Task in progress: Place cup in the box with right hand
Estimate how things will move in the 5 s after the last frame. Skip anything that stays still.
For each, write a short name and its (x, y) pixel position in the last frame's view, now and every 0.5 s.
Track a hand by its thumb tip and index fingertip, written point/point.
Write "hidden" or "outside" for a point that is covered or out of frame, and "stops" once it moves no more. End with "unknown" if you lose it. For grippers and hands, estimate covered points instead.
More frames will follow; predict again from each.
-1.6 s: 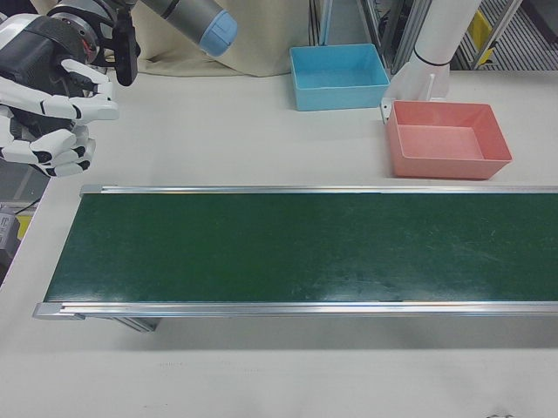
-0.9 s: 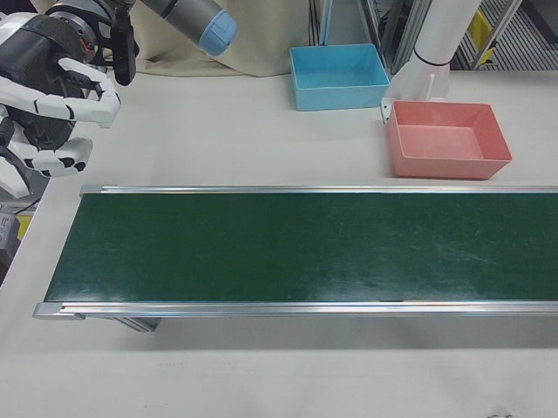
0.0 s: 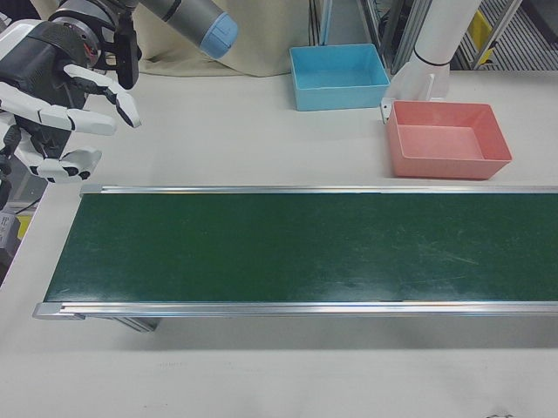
white five-fingered robot hand: (138, 125)/(115, 129) (135, 124)/(108, 133) (134, 129)/(104, 144) (141, 149)/(109, 171) (148, 169)/(114, 198) (163, 158)/(108, 210) (179, 147)/(111, 216) (195, 138)/(116, 222) (205, 146)/(129, 236) (211, 165)/(146, 256) (217, 185)/(163, 276)

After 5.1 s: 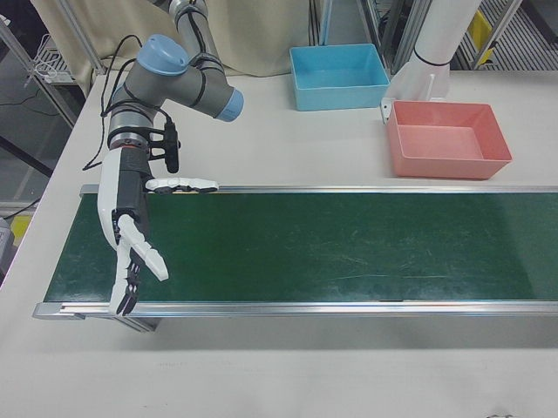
white five-fingered robot hand: (218, 187)/(165, 279) (264, 182)/(227, 271) (309, 176)/(290, 264) (330, 175)/(317, 262) (330, 179)/(314, 266) (329, 180)/(312, 268) (328, 179)/(311, 269) (328, 178)/(313, 268) (329, 176)/(316, 266) (333, 174)/(322, 264) (337, 174)/(326, 263)

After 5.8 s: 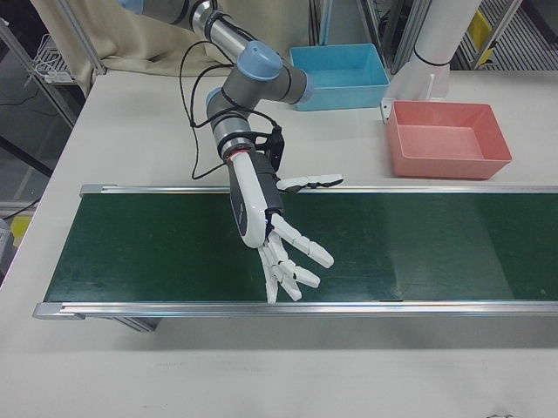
white five-fingered robot hand: (343, 179)/(331, 265) (346, 181)/(336, 265) (350, 183)/(341, 266) (354, 183)/(346, 268) (357, 184)/(351, 270) (362, 185)/(357, 272) (370, 188)/(366, 274) (378, 191)/(376, 276) (386, 189)/(384, 276) (392, 188)/(390, 275) (396, 187)/(394, 273)

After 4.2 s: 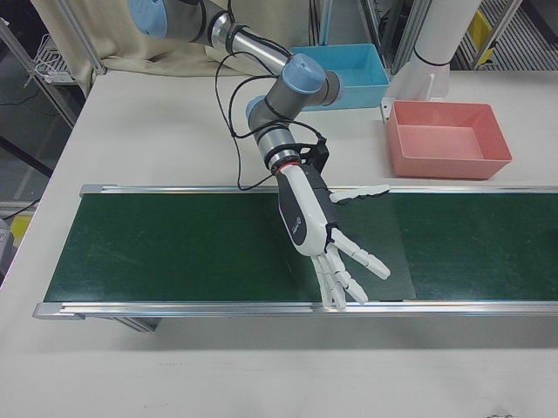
blue plastic cup: hidden hidden hidden (555, 228) (548, 227) (542, 225) (534, 225) (524, 225) (514, 225) (504, 225) (493, 225)
white five-fingered robot hand: (390, 189)/(388, 276) (394, 188)/(392, 274) (398, 187)/(395, 273) (402, 187)/(398, 272) (404, 187)/(401, 271) (405, 188)/(403, 270) (408, 188)/(406, 270) (410, 188)/(408, 269) (411, 189)/(409, 268) (413, 189)/(410, 268) (418, 190)/(417, 267)

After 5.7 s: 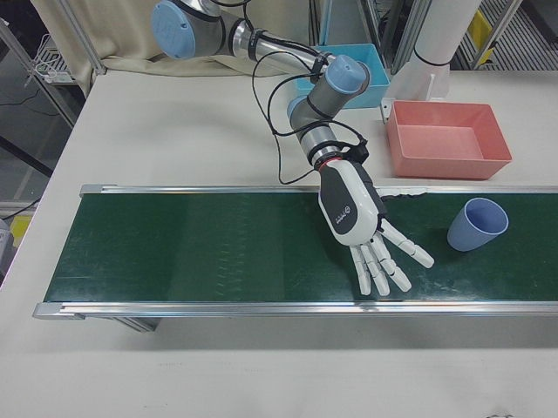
blue plastic cup: (478, 225) (466, 225) (455, 224) (445, 224) (434, 223) (433, 221) (436, 215) (446, 202) (483, 150) (491, 118) (495, 89)
white five-fingered robot hand: (427, 191)/(432, 265) (431, 191)/(437, 263) (434, 191)/(441, 263) (436, 192)/(445, 264) (438, 193)/(449, 264) (433, 196)/(457, 258) (435, 195)/(466, 243) (446, 187)/(478, 217) (480, 139)/(523, 166) (489, 108)/(529, 131) (494, 80)/(529, 100)

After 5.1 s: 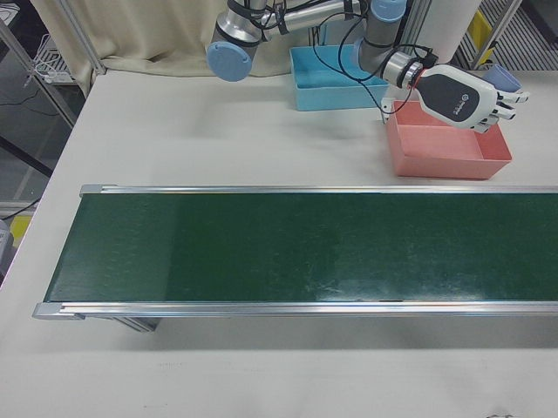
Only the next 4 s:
blue plastic cup: (495, 85) (474, 111) (452, 136) (463, 147) (477, 152) stops
white five-fingered robot hand: (494, 77)/(529, 96) (488, 75)/(526, 104) (482, 74)/(522, 112) (482, 76)/(525, 111) (454, 105)/(487, 140) (357, 193)/(352, 243) (301, 225)/(270, 287) (276, 212)/(231, 284) (253, 201)/(195, 282)

